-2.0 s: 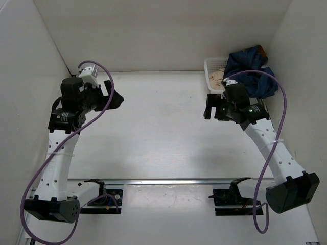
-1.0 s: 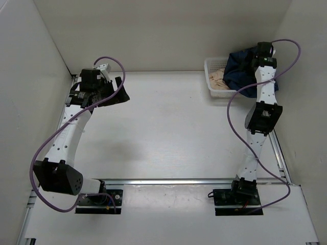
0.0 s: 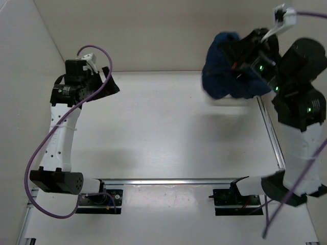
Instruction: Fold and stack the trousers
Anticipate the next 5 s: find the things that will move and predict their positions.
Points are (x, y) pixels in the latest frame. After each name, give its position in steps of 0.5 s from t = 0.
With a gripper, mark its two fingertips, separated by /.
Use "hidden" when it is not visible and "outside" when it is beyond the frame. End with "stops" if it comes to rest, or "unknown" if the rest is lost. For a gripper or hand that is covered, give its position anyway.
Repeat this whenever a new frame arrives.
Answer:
dark blue jeans: (232, 70) (191, 146) (190, 147) (182, 132) (156, 107) (142, 107) (143, 110) (140, 113) (150, 108) (165, 132) (167, 135)
robot's left gripper: (102, 94)/(119, 89) (111, 103)/(122, 100) (142, 146)/(155, 144) (151, 116)/(151, 116) (114, 80)/(114, 80) (110, 92)/(110, 92) (108, 94)/(108, 94) (99, 92)/(99, 92) (106, 93)/(106, 93) (106, 118)/(106, 118) (107, 146)/(119, 136)
robot's right gripper: (219, 42)/(219, 42) (194, 122)/(196, 122) (187, 146)/(203, 147) (179, 134)/(179, 134) (209, 73)/(209, 73) (182, 121)/(196, 126) (160, 114)/(172, 117) (169, 114)/(169, 114) (237, 111)/(237, 111) (237, 125)/(237, 125) (207, 155)/(220, 168)

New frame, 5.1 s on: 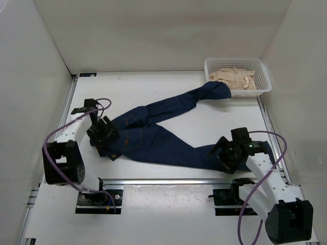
dark blue jeans: (167, 135) (169, 128) (158, 117) (148, 110) (147, 110) (145, 115) (142, 121) (147, 118) (147, 118) (146, 115) (151, 116)
robot's left gripper: (108, 146)/(118, 137) (113, 118)/(113, 118) (103, 63)/(103, 63) (105, 80)/(105, 80) (104, 82)/(104, 82) (95, 84)/(95, 84) (86, 91)/(86, 91) (90, 96)/(90, 96) (89, 95)/(89, 95) (85, 96)/(85, 96) (70, 98)/(70, 98)
robot's right gripper: (207, 156)/(219, 169) (211, 147)/(211, 147) (216, 91)/(219, 94) (184, 156)/(199, 156) (192, 155)/(197, 155) (214, 133)/(214, 133) (230, 127)/(230, 127) (234, 116)/(245, 127) (221, 136)/(226, 142) (229, 124)/(229, 124) (248, 120)/(248, 120)

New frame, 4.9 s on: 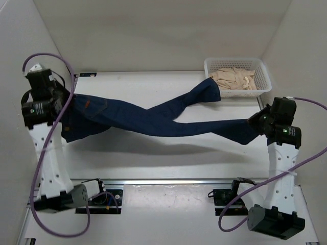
dark blue jeans: (151, 115) (150, 120) (149, 121) (145, 117) (142, 111) (155, 135) (156, 137) (156, 137) (158, 132) (166, 112) (165, 111)
robot's left gripper: (71, 97)/(71, 97) (86, 102)/(86, 102) (86, 100)/(86, 100) (86, 95)/(86, 95) (88, 90)/(88, 90) (78, 134)/(90, 124) (87, 154)/(100, 141) (90, 150)/(99, 137) (94, 150)/(102, 139) (103, 106)/(113, 97) (80, 113)/(90, 101)
robot's right gripper: (247, 120)/(247, 120) (233, 105)/(242, 114) (220, 138)/(227, 147) (222, 127)/(222, 127) (243, 113)/(243, 113) (247, 126)/(255, 138) (211, 127)/(220, 132) (211, 140)/(223, 151) (220, 143)/(227, 154) (219, 126)/(226, 137) (219, 123)/(229, 134)

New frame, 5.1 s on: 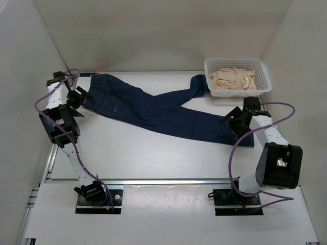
dark blue jeans: (165, 111) (163, 109) (158, 101) (158, 104) (150, 129) (146, 140) (146, 140) (146, 141) (147, 146) stops
robot's left gripper: (85, 116)/(94, 104) (101, 111)/(101, 111) (98, 95)/(98, 95) (78, 106)/(78, 106) (72, 118)/(73, 116) (99, 113)/(113, 104) (109, 112)/(109, 112) (100, 114)/(100, 114) (98, 116)/(98, 116) (100, 112)/(100, 112) (101, 114)/(101, 114)
robot's right gripper: (221, 125)/(230, 136) (227, 137)/(233, 148) (236, 117)/(236, 117) (244, 125)/(244, 125) (239, 127)/(247, 137) (197, 108)/(207, 113) (185, 96)/(196, 101) (185, 104)/(185, 104) (193, 142)/(197, 144) (207, 124)/(219, 131) (209, 128)/(210, 128)

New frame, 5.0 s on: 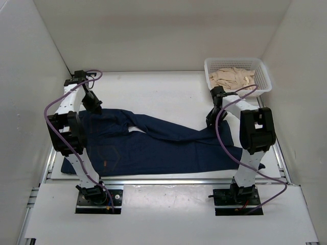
dark blue jeans: (149, 146) (150, 145) (150, 144) (151, 140) (154, 144) (154, 144) (154, 144) (155, 140) (158, 141) stops
robot's left gripper: (101, 114)/(101, 114) (95, 118)/(108, 109) (108, 118)/(111, 115) (107, 105)/(107, 105) (104, 105)/(104, 105) (106, 106)/(106, 106) (106, 107)/(106, 107) (105, 107)/(105, 107) (105, 107)/(105, 107) (103, 125)/(105, 123) (87, 111)/(95, 104)
robot's right gripper: (209, 128)/(210, 128) (218, 116)/(222, 119) (220, 126)/(225, 129) (234, 105)/(234, 105) (242, 123)/(253, 134) (233, 116)/(241, 122) (235, 128)/(235, 129) (240, 97)/(240, 97) (242, 127)/(248, 135) (232, 118)/(241, 127) (234, 115)/(241, 121)

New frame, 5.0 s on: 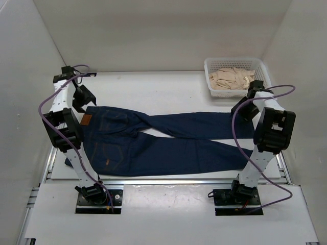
dark blue jeans: (158, 141) (158, 141) (158, 141) (158, 142) (159, 142) (159, 142) (159, 139) (161, 134) stops
robot's left gripper: (87, 113)/(96, 105) (87, 117)/(95, 110) (90, 114)/(90, 114) (76, 117)/(84, 110) (89, 102)/(100, 94) (97, 104)/(97, 104) (80, 93)/(80, 93) (74, 91)/(74, 91) (75, 92)/(83, 84) (82, 108)/(91, 100) (103, 125)/(112, 120)
robot's right gripper: (232, 117)/(240, 123) (240, 113)/(245, 118) (243, 117)/(243, 117) (253, 117)/(253, 117) (251, 116)/(251, 116) (249, 117)/(249, 117) (252, 113)/(252, 113) (257, 114)/(257, 114) (252, 104)/(261, 114) (238, 123)/(245, 133) (236, 121)/(241, 130)

